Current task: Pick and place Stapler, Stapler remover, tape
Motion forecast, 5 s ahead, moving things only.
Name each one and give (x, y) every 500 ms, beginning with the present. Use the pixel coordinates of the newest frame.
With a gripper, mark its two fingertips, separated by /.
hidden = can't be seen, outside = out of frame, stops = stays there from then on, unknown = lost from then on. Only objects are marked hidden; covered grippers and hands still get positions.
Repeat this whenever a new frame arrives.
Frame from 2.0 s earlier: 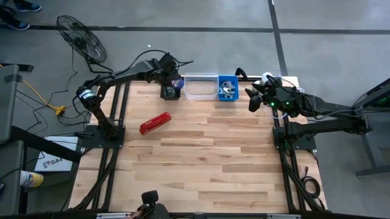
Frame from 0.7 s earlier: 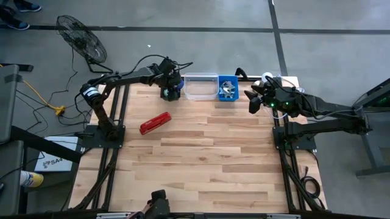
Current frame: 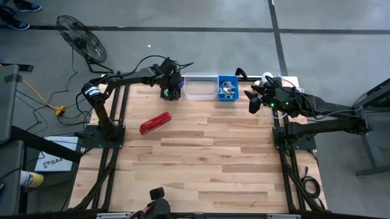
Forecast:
blue tape roll: (178, 84) (175, 82) (169, 83) stops
robot's left gripper: (178, 86)/(178, 87) (177, 83)/(178, 84) (166, 86)/(166, 87) (168, 85)/(168, 85) (168, 84)/(169, 85) (171, 86)/(171, 86) (169, 87)/(170, 88) (169, 85)/(169, 89) (170, 79)/(171, 84) (162, 86)/(164, 91) (164, 96)/(167, 100)
robot's right gripper: (245, 91)/(251, 86) (245, 91)/(251, 86) (245, 90)/(252, 86) (246, 89)/(252, 85) (246, 89)/(252, 85) (246, 89)/(252, 85) (246, 89)/(252, 85) (246, 91)/(253, 86) (246, 90)/(252, 86) (243, 95)/(249, 89) (241, 101)/(245, 95)

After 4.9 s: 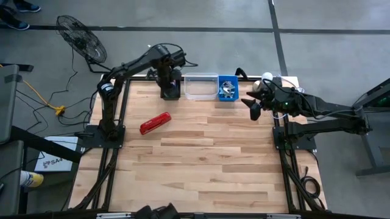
red stapler: (155, 123) (155, 123) (155, 123) (155, 123) (155, 123) (155, 123) (156, 124) (157, 125) (160, 125) (167, 120) (169, 120)
robot's left gripper: (165, 91)/(168, 96) (149, 111)/(153, 116) (146, 120)/(149, 125) (149, 118)/(153, 124) (148, 120)/(154, 130) (145, 126)/(150, 134) (145, 128)/(148, 134) (151, 127)/(154, 133) (151, 129)/(154, 135) (161, 120)/(164, 126) (161, 119)/(164, 125)
robot's right gripper: (241, 99)/(246, 93) (240, 103)/(244, 96) (241, 105)/(245, 98) stops

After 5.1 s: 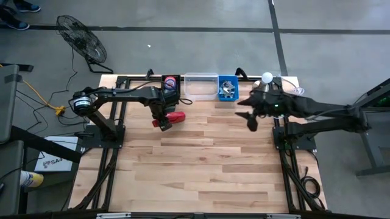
robot's left gripper: (161, 119)/(164, 125) (161, 119)/(164, 125) (156, 123)/(158, 129) (160, 124)/(162, 130) (161, 124)/(161, 131) (161, 124)/(161, 130) (161, 124)/(161, 130) (161, 124)/(160, 130) (160, 124)/(160, 130) (161, 121)/(159, 133) (158, 116)/(158, 128)
robot's right gripper: (237, 112)/(239, 103) (207, 122)/(207, 113) (198, 126)/(198, 118) (191, 128)/(190, 119) (184, 126)/(183, 118) (183, 123)/(183, 114) (180, 131)/(180, 120) (179, 135)/(177, 124) (174, 133)/(173, 124) (176, 132)/(176, 126) (183, 128)/(183, 122)

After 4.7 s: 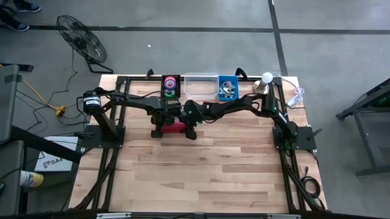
red stapler: (171, 128) (174, 118) (182, 103) (194, 90) (202, 84) (202, 83) (201, 84) (200, 86) stops
robot's left gripper: (159, 119)/(158, 132) (157, 113)/(158, 125) (160, 106)/(161, 119) (163, 102)/(165, 114) (163, 101)/(165, 114) (163, 94)/(166, 105) (166, 82)/(169, 92) (168, 76)/(170, 86) stops
robot's right gripper: (179, 132)/(179, 126) (185, 124)/(185, 118) (191, 110)/(191, 103) (206, 94)/(207, 87) (210, 88)/(211, 81) (209, 86)/(210, 79) (206, 87)/(207, 81) (204, 89)/(205, 83) (204, 92)/(205, 86) (203, 93)/(205, 85) (204, 91)/(208, 81)

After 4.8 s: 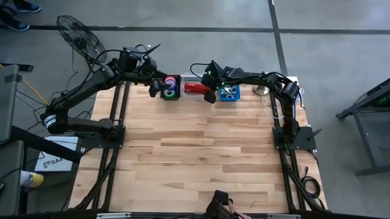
robot's left gripper: (167, 75)/(171, 85) (166, 75)/(170, 85) (156, 75)/(161, 85) (160, 93)/(163, 103) (160, 106)/(162, 116) (161, 113)/(164, 121) (161, 113)/(163, 120) (159, 113)/(163, 119) (160, 113)/(163, 120) (159, 113)/(161, 124) (160, 119)/(160, 128)
robot's right gripper: (204, 95)/(206, 85) (205, 85)/(209, 75) (217, 85)/(222, 74) (223, 105)/(227, 96) (230, 117)/(232, 109) (236, 122)/(237, 115) (240, 121)/(240, 113) (240, 120)/(243, 112) (239, 121)/(242, 113) (240, 126)/(240, 116) (239, 126)/(240, 117)

